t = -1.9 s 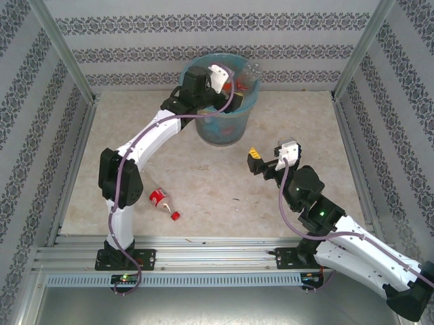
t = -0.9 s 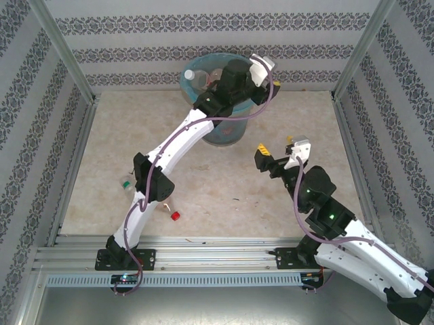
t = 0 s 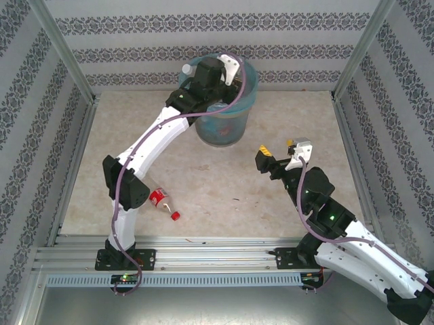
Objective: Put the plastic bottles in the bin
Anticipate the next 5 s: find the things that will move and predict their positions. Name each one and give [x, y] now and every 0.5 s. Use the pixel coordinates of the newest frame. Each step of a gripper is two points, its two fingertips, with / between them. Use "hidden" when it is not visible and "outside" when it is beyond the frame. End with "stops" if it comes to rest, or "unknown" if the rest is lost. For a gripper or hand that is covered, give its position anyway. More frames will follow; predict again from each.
clear Coca-Cola bottle with red label: [155, 194] [155, 194] [155, 194] [155, 194] [155, 194] [154, 194] [155, 191] [163, 182] [172, 177] [193, 150] [206, 134]
robot's left gripper: [231, 80]/[239, 84] [226, 82]/[239, 87] [241, 88]/[251, 91] [241, 85]/[251, 88] [167, 98]/[187, 105] [106, 137]/[138, 135] [86, 140]/[119, 133] [92, 138]/[125, 133] [111, 123]/[142, 122] [147, 109]/[171, 112] [178, 108]/[188, 108]
robot's right gripper: [261, 146]/[285, 142] [258, 146]/[282, 143] [260, 147]/[284, 144] [257, 148]/[280, 145] [198, 158]/[217, 145] [152, 199]/[167, 183] [156, 207]/[172, 192] [166, 195]/[177, 187] [178, 191]/[189, 184] [196, 168]/[208, 161] [211, 155]/[223, 149]

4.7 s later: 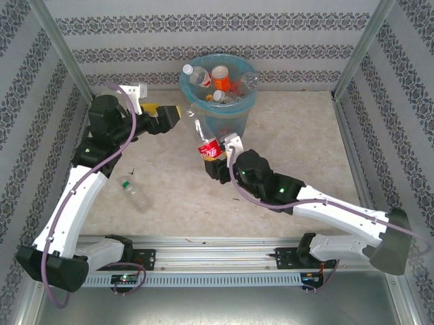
clear Coca-Cola bottle with red label: [205, 136] [207, 133] [203, 135] [198, 107] [210, 68] [236, 72] [243, 70] [243, 66] [244, 69] stops
bottle with orange label: [220, 79] [220, 79] [220, 79] [220, 79] [220, 79] hidden [218, 62] [218, 61] [219, 65] stops
robot's left gripper: [159, 106]/[179, 108] [181, 109]/[190, 109] [186, 113]/[190, 112] [177, 87]/[183, 88] [192, 39]/[202, 42] [236, 64]/[246, 72] [232, 78]/[241, 85] [229, 74]/[241, 83] [220, 67]/[240, 81] [181, 84]/[204, 94] [137, 171]/[162, 167]
robot's right gripper: [207, 159]/[219, 152] [209, 156]/[221, 149] [204, 159]/[215, 152] [219, 152]/[244, 142] [251, 148]/[277, 144] [250, 151]/[277, 147] [247, 152]/[274, 148] [247, 152]/[273, 149] [245, 148]/[269, 145] [237, 89]/[254, 89] [198, 119]/[215, 113]

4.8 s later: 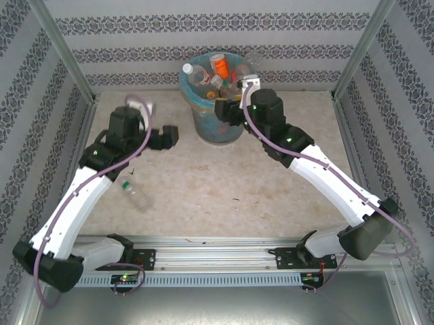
clear bottle with green neck band: [135, 194] [135, 194] [135, 194] hidden [135, 99] [171, 72] [198, 69] [212, 87] [215, 88] stops
robot's left gripper: [151, 128]/[175, 130] [124, 193]/[148, 181] [128, 208]/[148, 195] [135, 189]/[147, 182] [133, 117]/[147, 114] [159, 86]/[174, 88] [207, 67]/[221, 73] [203, 77]/[223, 84] [208, 51]/[227, 56] [213, 63]/[232, 68] [167, 61]/[192, 69]
robot's right gripper: [218, 101]/[235, 98] [193, 134]/[210, 128] [199, 139]/[215, 133] [201, 138]/[217, 132] [225, 128]/[243, 124] [236, 135]/[253, 131] [244, 134]/[262, 131] [244, 122]/[263, 119] [261, 89]/[278, 91] [258, 55]/[276, 62] [236, 47]/[249, 49]

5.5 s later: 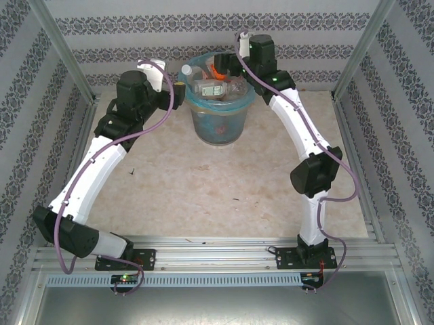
robot's left gripper: [155, 78]/[180, 84] [147, 81]/[172, 88] [143, 87]/[167, 91] [143, 87]/[167, 91] [143, 87]/[167, 91] [142, 87]/[166, 90] [143, 87]/[166, 90] [144, 87]/[166, 89] [144, 90]/[167, 92] stops
robot's right gripper: [218, 58]/[238, 57] [226, 65]/[248, 64] [231, 52]/[245, 51] [237, 53]/[250, 54] [234, 56]/[246, 58] [232, 64]/[253, 65] [235, 45]/[260, 46] [235, 86]/[242, 85] [238, 76]/[247, 76] [239, 78]/[247, 79] [234, 75]/[248, 76]

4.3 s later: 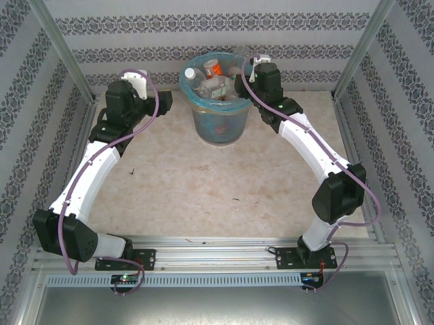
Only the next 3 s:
robot's left gripper: [145, 90]/[167, 92] [146, 91]/[168, 93] [137, 93]/[161, 94] [114, 143]/[139, 138] [120, 143]/[145, 141] [124, 159]/[147, 158] [123, 155]/[147, 154]
robot's right gripper: [239, 79]/[247, 80] [237, 75]/[246, 76] [235, 65]/[256, 65] [286, 109]/[312, 112] [284, 153]/[306, 154] [286, 147]/[310, 150] [286, 147]/[310, 149]

